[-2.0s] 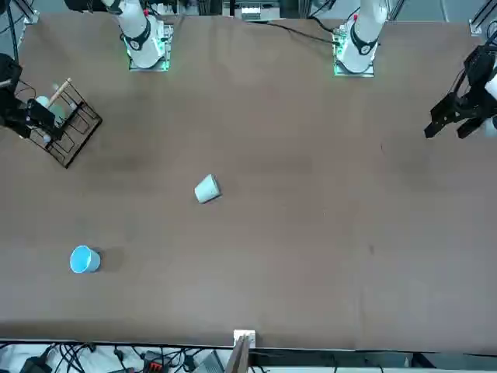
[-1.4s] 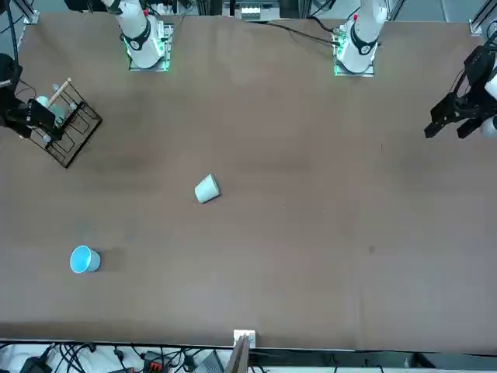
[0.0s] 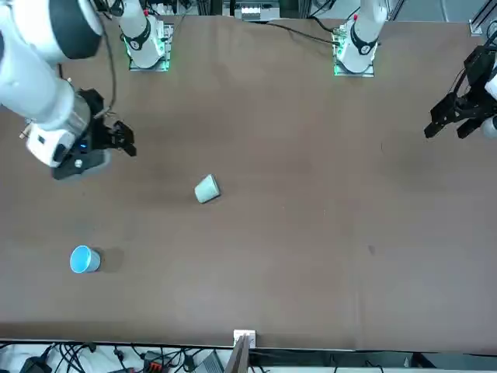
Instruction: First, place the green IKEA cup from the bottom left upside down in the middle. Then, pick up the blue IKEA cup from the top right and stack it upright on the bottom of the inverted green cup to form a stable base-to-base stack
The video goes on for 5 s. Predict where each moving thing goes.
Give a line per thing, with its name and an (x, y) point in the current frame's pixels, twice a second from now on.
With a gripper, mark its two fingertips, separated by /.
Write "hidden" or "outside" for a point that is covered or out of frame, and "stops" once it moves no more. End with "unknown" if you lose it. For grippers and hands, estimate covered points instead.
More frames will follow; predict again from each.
left gripper: (133, 153)/(103, 155) (155, 159)/(133, 180) (169, 158)/(157, 186) (183, 166)/(179, 193) (196, 167)/(198, 193) (201, 173)/(207, 199) (202, 176)/(210, 201) (202, 178)/(210, 203) stops

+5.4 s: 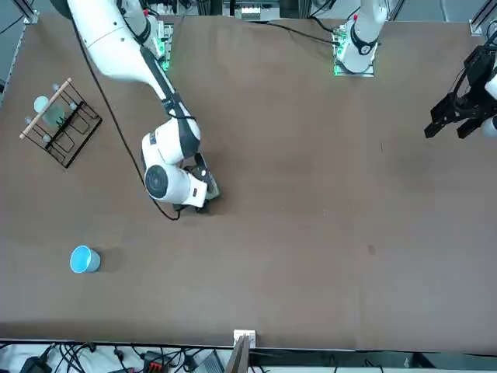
pale green cup: (207, 189) (207, 189) (207, 189) (207, 189) (207, 189) (205, 191) (195, 195) (171, 201) hidden hidden (119, 188)
left gripper: (200, 180)/(210, 204) (200, 181)/(210, 203) (200, 181)/(210, 202) (201, 182)/(210, 201) (201, 183)/(210, 200) (199, 184)/(207, 203) (188, 188)/(196, 208) (164, 194)/(172, 213) (140, 195)/(141, 215) (124, 188)/(117, 207) (124, 180)/(115, 198)

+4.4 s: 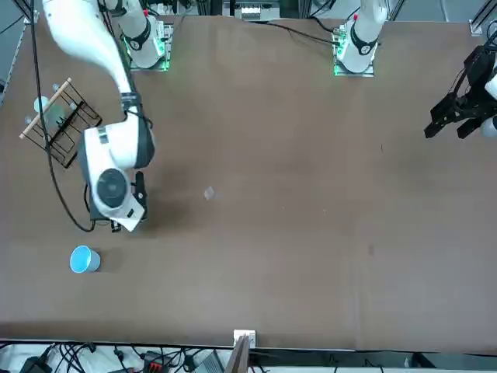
pale green cup: hidden (119, 189) (119, 187) (123, 186) (127, 186) (127, 186) (125, 183) (123, 181) (123, 181) (133, 183) (134, 184)
left gripper: (124, 190)/(117, 210) (124, 181)/(115, 199) (124, 178)/(115, 196) (127, 177)/(119, 195) (131, 177)/(123, 196) (130, 176)/(123, 195) (129, 174)/(121, 193) (127, 172)/(119, 190) (127, 172)/(119, 190) (135, 169)/(124, 192) (137, 169)/(127, 194)

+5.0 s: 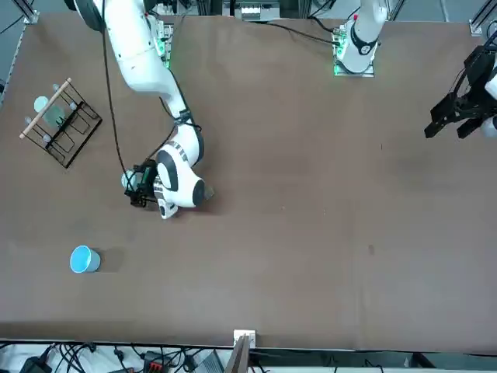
blue cup: (85, 260) (85, 260) (85, 260) (85, 260) (85, 260) (85, 260) (85, 260) (83, 260) (83, 251) (94, 224) (110, 194)
left gripper: (137, 169)/(127, 194) (132, 168)/(123, 190) (113, 187)/(100, 209) (97, 211)/(79, 232) (94, 233)/(76, 254) (101, 244)/(82, 264) (100, 247)/(82, 266) (94, 250)/(78, 267) (92, 240)/(76, 257) (102, 213)/(85, 230) (120, 183)/(101, 197)

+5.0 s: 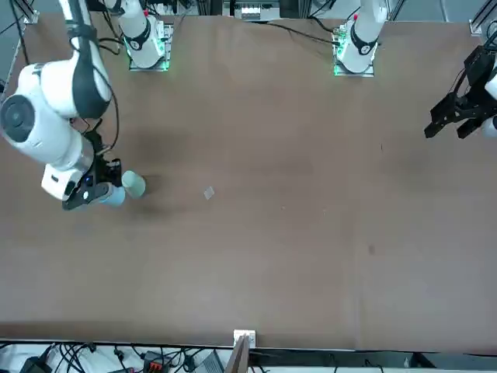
blue cup: (110, 194) (117, 178) (117, 171) (118, 169) (118, 172) stops
left gripper: (120, 183)/(101, 197) (127, 170)/(107, 182) (128, 164)/(107, 175) (129, 162)/(107, 172) (130, 165)/(108, 175) (130, 167)/(109, 177) (131, 167)/(109, 177) (131, 166)/(109, 176) (132, 167)/(111, 177) (137, 166)/(109, 178) (129, 161)/(98, 171)

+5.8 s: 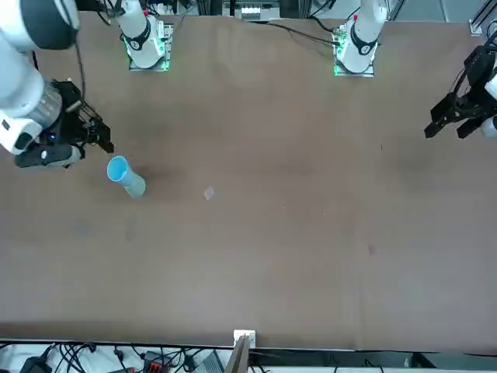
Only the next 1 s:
left gripper: (110, 151)/(79, 155) (88, 136)/(56, 139) (77, 120)/(45, 120)

